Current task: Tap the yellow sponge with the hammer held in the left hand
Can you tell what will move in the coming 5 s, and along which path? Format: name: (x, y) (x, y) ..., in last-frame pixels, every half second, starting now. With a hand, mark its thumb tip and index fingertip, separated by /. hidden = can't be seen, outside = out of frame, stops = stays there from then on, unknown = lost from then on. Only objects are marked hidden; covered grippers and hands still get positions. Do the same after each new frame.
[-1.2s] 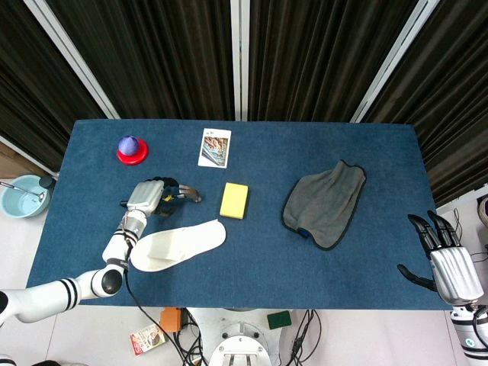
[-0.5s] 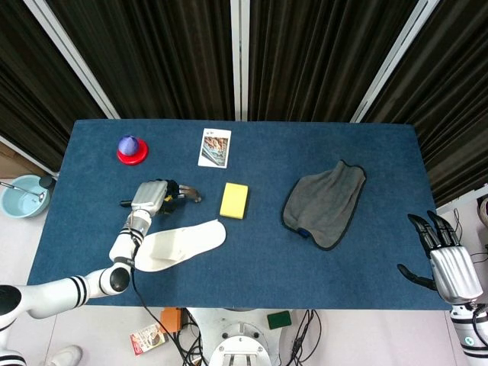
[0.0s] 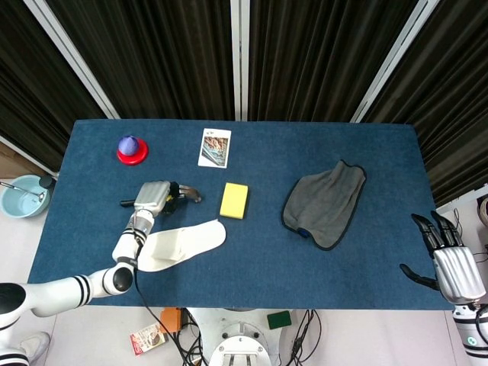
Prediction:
claw hammer with black handle: (164, 198) (164, 198) (163, 196) (168, 194) (182, 193) (193, 195) (196, 193) (196, 190) (194, 191) (161, 186) (153, 187)
left robot hand: (174, 204)/(177, 194) (174, 203)/(177, 195) (176, 203)/(179, 193) (183, 202)/(185, 191) (196, 201)/(198, 190) (207, 203)/(209, 192) (211, 201)/(212, 190) (210, 199)/(211, 188) (208, 199)/(209, 188) (175, 194)/(178, 181) (158, 199)/(165, 170)

